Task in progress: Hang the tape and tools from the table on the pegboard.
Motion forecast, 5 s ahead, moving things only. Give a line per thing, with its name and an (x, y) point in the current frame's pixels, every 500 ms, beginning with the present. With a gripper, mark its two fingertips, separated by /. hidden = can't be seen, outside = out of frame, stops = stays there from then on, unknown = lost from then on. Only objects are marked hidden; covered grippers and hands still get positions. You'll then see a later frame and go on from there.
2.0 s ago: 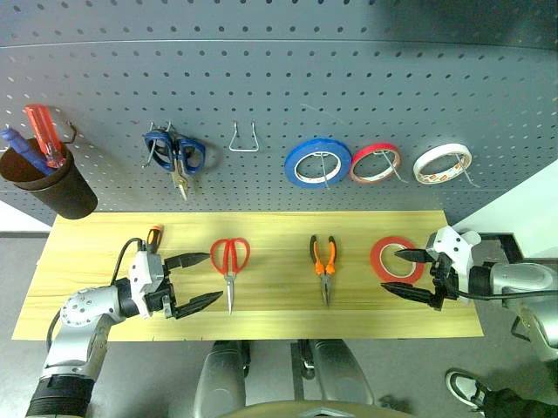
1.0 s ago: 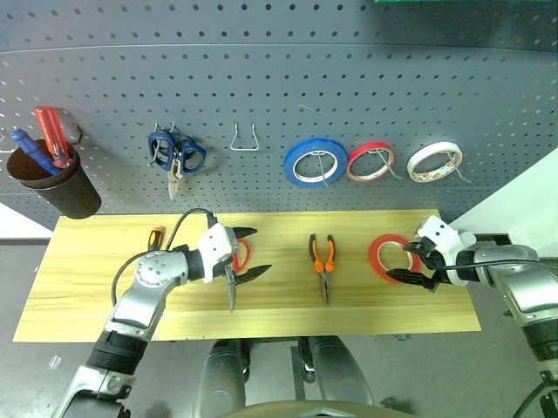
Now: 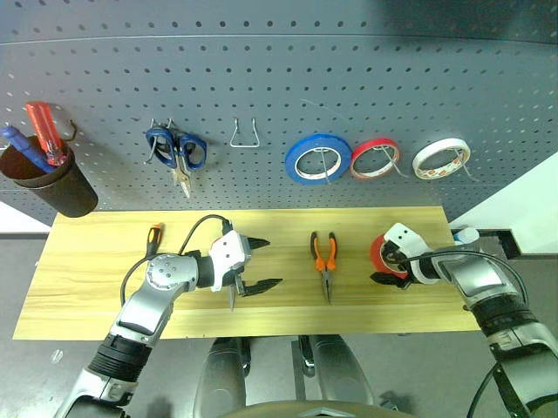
red tape roll: (396, 256) (392, 254) (386, 252) (382, 227) (384, 201) (381, 188) (369, 179) (355, 170) (352, 168) stops
orange and black pliers: (324, 263) (324, 263) (324, 263) (324, 264) (324, 265) (319, 264) (313, 263) stops
red-handled scissors: (232, 265) (232, 265) (232, 265) (231, 266) (231, 266) (227, 268) (223, 272) stops
black and orange screwdriver: (150, 254) (150, 254) (150, 254) (150, 255) (151, 256) (148, 261) (143, 269) (140, 273) (142, 272) stops
left gripper: (270, 243)/(282, 280) (269, 240)/(282, 277) (267, 236)/(281, 274) (257, 224)/(271, 264) (248, 214)/(262, 253) (250, 204)/(264, 244) (252, 194)/(267, 235) (251, 183)/(267, 223) (247, 174)/(265, 213) (241, 188)/(259, 225) (211, 214)/(235, 246)
right gripper: (384, 253)/(370, 277) (383, 255)/(372, 272) (382, 260)/(374, 271) (378, 243)/(369, 257) (380, 223)/(370, 239) (375, 209)/(366, 227) (360, 198)/(352, 212) (346, 186)/(338, 201) (352, 169)/(335, 204) (351, 202)/(335, 239) (331, 228)/(311, 253)

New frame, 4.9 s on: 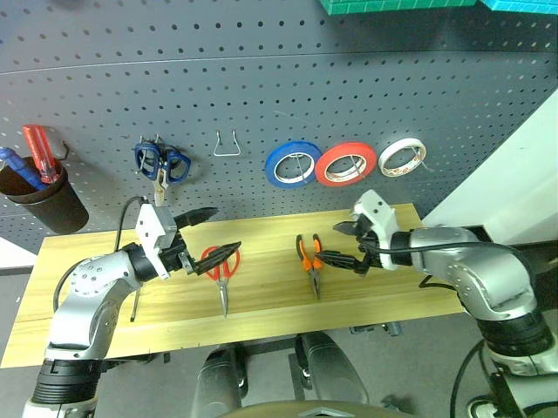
red tape roll: (345, 165) (366, 170) (409, 167) (402, 164) (398, 161) (396, 161) (395, 161) (394, 161) (395, 163) (390, 165) (385, 168)
orange and black pliers: (310, 262) (323, 265) (343, 267) (338, 264) (336, 261) (334, 260) (332, 260) (330, 257) (293, 241) (273, 164) (273, 78)
red-handled scissors: (221, 273) (232, 268) (248, 257) (243, 258) stops
black and orange screwdriver: (141, 273) (153, 259) (169, 241) (165, 243) (162, 245) (162, 245) (162, 245) (162, 245) (163, 244) (163, 246) (162, 248)
left gripper: (219, 210)/(242, 243) (181, 230)/(209, 258) (184, 236)/(213, 266) (204, 236)/(224, 269) (219, 237)/(233, 273) (217, 240)/(232, 276) (216, 243)/(230, 279) (212, 245)/(227, 281) (199, 239)/(217, 274) (181, 211)/(201, 245) (158, 176)/(180, 211)
right gripper: (333, 227)/(315, 254) (322, 233)/(297, 248) (348, 222)/(325, 234) (348, 230)/(326, 239) (347, 237)/(324, 243) (338, 244)/(320, 252) (328, 252)/(316, 261) (330, 254)/(320, 264) (300, 235)/(285, 251) (281, 165)/(261, 178) (282, 86)/(254, 93)

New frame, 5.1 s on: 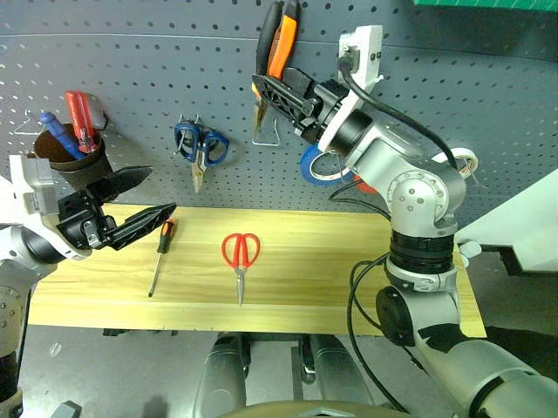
red tape roll: (385, 169) (385, 168) (381, 167) (377, 171) (380, 172) (380, 171) (380, 170) (383, 166) (388, 160) (393, 153) (400, 151)
orange and black pliers: (273, 61) (275, 68) (269, 94) (265, 125) (272, 130) (272, 129) (273, 129) (273, 125) (273, 116) (273, 108) (276, 104)
red-handled scissors: (241, 261) (241, 260) (240, 261) (240, 263) (241, 263) (241, 263) (242, 262) (242, 260) (242, 255) (242, 251) (243, 249)
black and orange screwdriver: (162, 249) (164, 248) (164, 249) (164, 252) (165, 252) (165, 251) (166, 250) (167, 246) (165, 242) (162, 238) (162, 235)
left gripper: (153, 169)/(176, 205) (146, 165)/(172, 202) (150, 165)/(174, 202) (157, 171)/(180, 206) (154, 179)/(180, 209) (186, 210)/(205, 225) (218, 241)/(229, 240) (239, 263)/(250, 258) (237, 263)/(251, 262) (235, 264)/(253, 266) (231, 266)/(242, 267)
right gripper: (282, 70)/(253, 77) (284, 70)/(254, 80) (282, 99)/(254, 109) (281, 104)/(242, 115) (305, 77)/(271, 94) (305, 135)/(285, 160) (306, 194)/(299, 226) (311, 228)/(314, 264) (312, 226)/(313, 262) (313, 224)/(312, 259) (315, 222)/(313, 256)

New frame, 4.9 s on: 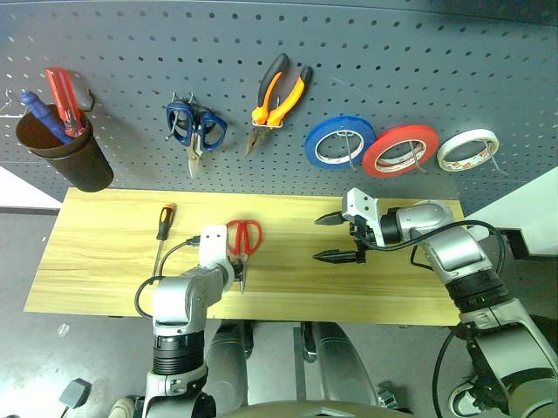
red tape roll: (400, 152) (399, 151) (402, 150) (400, 149) (399, 149) (397, 148) (393, 148) (390, 149) (388, 155) (385, 159) (382, 162)
orange and black pliers: (276, 104) (276, 104) (276, 102) (275, 102) (274, 102) (272, 102) (266, 102) (266, 105) (270, 112) (270, 117) (270, 122)
red-handled scissors: (243, 249) (242, 249) (242, 248) (242, 248) (242, 248) (237, 249) (229, 254) (219, 246) (212, 226) (203, 206) (195, 185)
left gripper: (233, 266)/(244, 266) (223, 267)/(232, 270) (228, 266)/(239, 267) (231, 265)/(246, 266) (234, 263)/(253, 264) (231, 263)/(244, 264) (222, 270)/(229, 271) (211, 263)/(219, 265) (207, 247)/(214, 250) (202, 227)/(209, 231) (197, 206)/(204, 211)
right gripper: (315, 222)/(313, 256) (316, 220)/(314, 254) (319, 212)/(315, 246) (320, 211)/(315, 244) (321, 209)/(316, 242) (321, 208)/(317, 241) (324, 206)/(318, 238) (323, 195)/(320, 230) (319, 185)/(321, 223) (322, 169)/(324, 209) (326, 151)/(328, 194)

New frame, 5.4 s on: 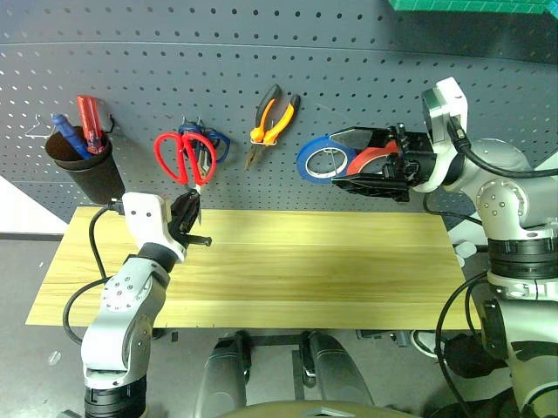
red tape roll: (379, 165) (378, 166) (377, 166) (377, 166) (379, 167) (381, 167) (393, 162) (406, 154) (417, 143) stops
orange and black pliers: (270, 125) (269, 126) (269, 126) (269, 126) (271, 127) (275, 127) (280, 117) (286, 104) (287, 89) stops
red-handled scissors: (188, 169) (194, 164) (197, 161) (192, 156) (196, 159) (200, 160) (203, 152) (201, 143) (195, 132) stops
black and orange screwdriver: (160, 248) (160, 249) (160, 249) hidden hidden (168, 249) (169, 242) (168, 234) (163, 227) (161, 234) (164, 236)
left gripper: (193, 190)/(200, 194) (196, 185)/(204, 190) (197, 183)/(205, 187) (186, 181)/(198, 184) (161, 200)/(191, 203) (139, 219)/(184, 219) (131, 226)/(168, 225) (129, 228)/(161, 226) (148, 214)/(176, 217) (152, 224)/(169, 226) (161, 228)/(171, 230)
right gripper: (330, 137)/(331, 181) (331, 141)/(332, 185) (332, 144)/(331, 188) (327, 150)/(327, 193) (308, 166)/(312, 211) (286, 188)/(292, 233) (278, 203)/(278, 241) (275, 215)/(268, 247) (291, 208)/(280, 237) (294, 203)/(282, 232) (295, 198)/(286, 229)

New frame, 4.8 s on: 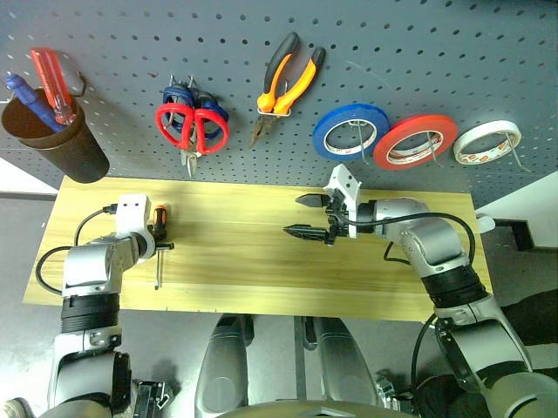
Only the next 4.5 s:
red tape roll: (415, 142) (417, 152) (411, 163) (402, 168) (398, 169) (398, 169) (397, 169) (396, 169) (391, 171) (388, 171)
orange and black pliers: (285, 89) (289, 98) (295, 111) (295, 118) (296, 119) (296, 121) (295, 122) (294, 123) (291, 126) (283, 129)
red-handled scissors: (191, 135) (201, 139) (212, 146) (214, 150) (221, 150) (222, 153) (220, 153) (220, 154) (219, 156) (211, 160)
black and orange screwdriver: (160, 238) (172, 234) (172, 240) (163, 169) (129, 76) (92, 41) (88, 62) (99, 118) (100, 122) (91, 127)
left gripper: (154, 230)/(164, 231) (172, 226)/(180, 230) (172, 233)/(181, 237) (163, 164)/(175, 170) (124, 70)/(143, 77) (84, 27)/(105, 34) (74, 52)/(101, 61) (58, 65)/(118, 84) (134, 171)/(164, 203) (184, 245)/(195, 284)
right gripper: (296, 200)/(283, 229) (293, 194)/(290, 229) (312, 207)/(318, 251) (317, 145)/(323, 194) (308, 115)/(312, 160) (307, 107)/(309, 151) (309, 110)/(309, 154) (309, 111)/(306, 156) (305, 162)/(307, 204) (314, 218)/(316, 256)

